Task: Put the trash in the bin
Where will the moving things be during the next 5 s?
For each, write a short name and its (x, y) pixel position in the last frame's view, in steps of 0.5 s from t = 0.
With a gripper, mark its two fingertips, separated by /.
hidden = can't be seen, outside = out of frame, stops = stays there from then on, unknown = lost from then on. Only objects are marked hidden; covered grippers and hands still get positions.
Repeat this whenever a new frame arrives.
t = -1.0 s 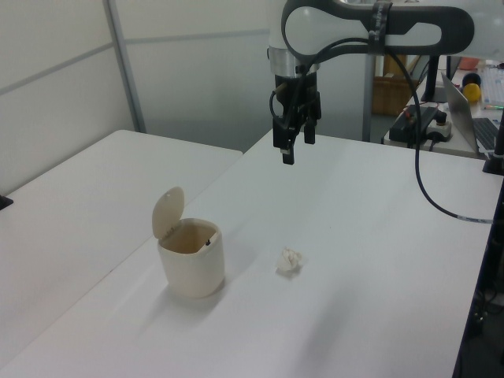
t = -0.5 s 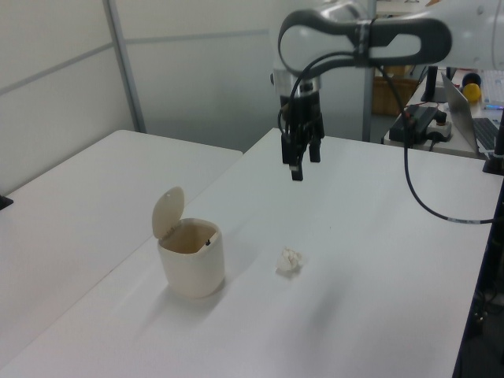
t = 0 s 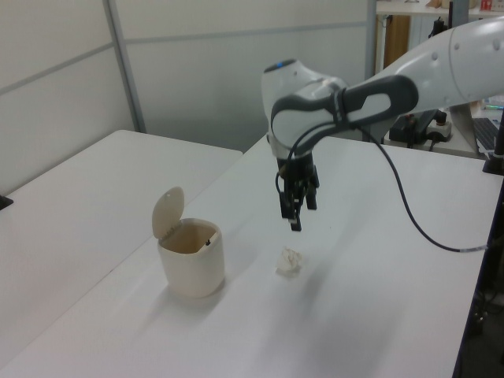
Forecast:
crumpled white paper ball: (290, 261) (290, 261) (288, 259) (249, 217) (187, 210) hidden hidden hidden hidden hidden hidden
gripper: (311, 209)/(297, 229) (300, 240)/(288, 261) (295, 251)/(289, 263) (259, 212)/(253, 223) (201, 202)/(192, 215) (209, 205)/(192, 227) (266, 187)/(248, 209) (301, 165)/(282, 187) (312, 145)/(291, 164) (319, 145)/(298, 165) (317, 145)/(296, 164)

